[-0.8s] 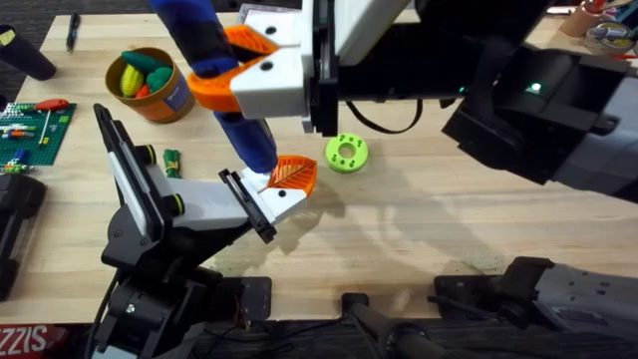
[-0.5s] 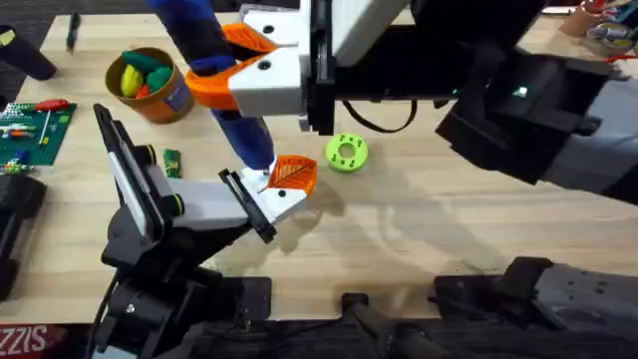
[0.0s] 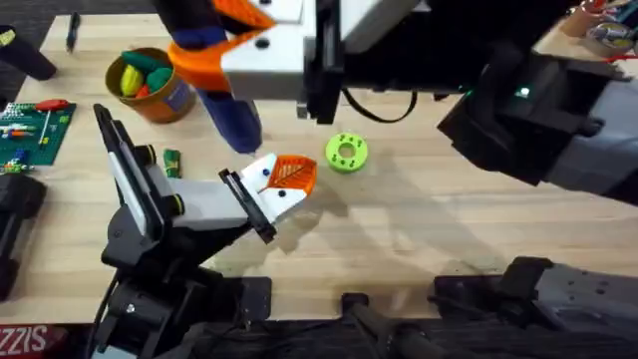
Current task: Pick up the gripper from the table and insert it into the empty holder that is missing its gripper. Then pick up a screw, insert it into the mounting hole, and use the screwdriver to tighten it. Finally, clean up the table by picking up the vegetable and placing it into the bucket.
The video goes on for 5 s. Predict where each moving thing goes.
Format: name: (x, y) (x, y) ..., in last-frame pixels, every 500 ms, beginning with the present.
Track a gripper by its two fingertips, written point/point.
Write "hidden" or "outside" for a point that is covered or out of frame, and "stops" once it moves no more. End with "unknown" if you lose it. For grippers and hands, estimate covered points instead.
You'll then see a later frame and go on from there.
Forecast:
blue electric screwdriver: (204, 46) (215, 38) (208, 70) (207, 78) (210, 74) (212, 73) (213, 75) (215, 76) (215, 77) stops
robot's right gripper: (179, 32)/(179, 30) (183, 21)/(183, 18) (193, 61)/(194, 58) (189, 70)/(189, 67) (190, 61)/(190, 59) (193, 64)/(194, 61) (197, 66)/(197, 63) (200, 70)/(200, 68) (200, 70)/(200, 67) (200, 69)/(201, 67) (200, 62)/(201, 59)

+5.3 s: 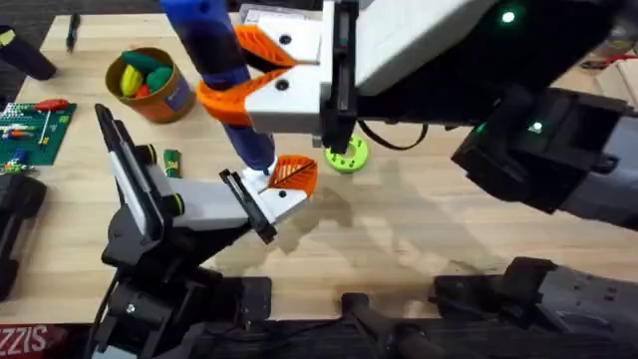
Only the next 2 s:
blue electric screwdriver: (221, 76) (229, 80) (232, 80) (241, 67) (251, 31)
robot's right gripper: (204, 67)/(204, 64) (213, 73)/(214, 71) (215, 71)/(216, 69) (210, 40)/(210, 37) outside

